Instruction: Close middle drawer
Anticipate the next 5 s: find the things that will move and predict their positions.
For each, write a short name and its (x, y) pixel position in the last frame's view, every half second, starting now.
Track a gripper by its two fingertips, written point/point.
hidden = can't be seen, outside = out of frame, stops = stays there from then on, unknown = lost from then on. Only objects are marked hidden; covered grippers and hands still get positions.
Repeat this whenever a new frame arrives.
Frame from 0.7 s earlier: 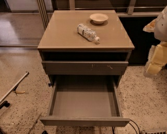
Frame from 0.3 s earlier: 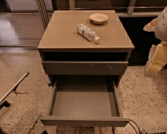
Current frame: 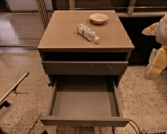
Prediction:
robot gripper: (142, 32)/(147, 78) (137, 49)/(141, 93) (128, 66)/(133, 107) (116, 82)/(124, 120) (105, 99)/(115, 133) (103, 107)/(112, 133) (102, 115)/(110, 133) (99, 125)/(103, 133) (99, 129)/(100, 133) (98, 126)/(99, 129) (98, 121)/(99, 123)

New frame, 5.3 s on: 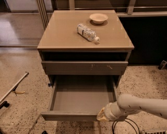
gray middle drawer: (85, 98) (85, 96) (85, 93) (85, 92) (85, 91) (85, 89) (85, 87) (85, 86) (85, 86) (85, 85) (85, 83)
robot gripper: (97, 118)/(98, 120) (96, 115)/(97, 117) (95, 113)/(96, 115) (95, 111)/(96, 113) (94, 110)/(95, 111) (94, 104)/(95, 106) (94, 101)/(95, 102) (94, 97)/(95, 99) (94, 95)/(95, 97) (95, 92)/(94, 96) (97, 88)/(93, 100)

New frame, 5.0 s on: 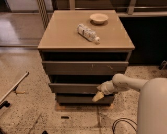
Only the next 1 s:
robot gripper: (97, 88)/(93, 100) (100, 85)/(95, 102) (103, 85)/(98, 104)

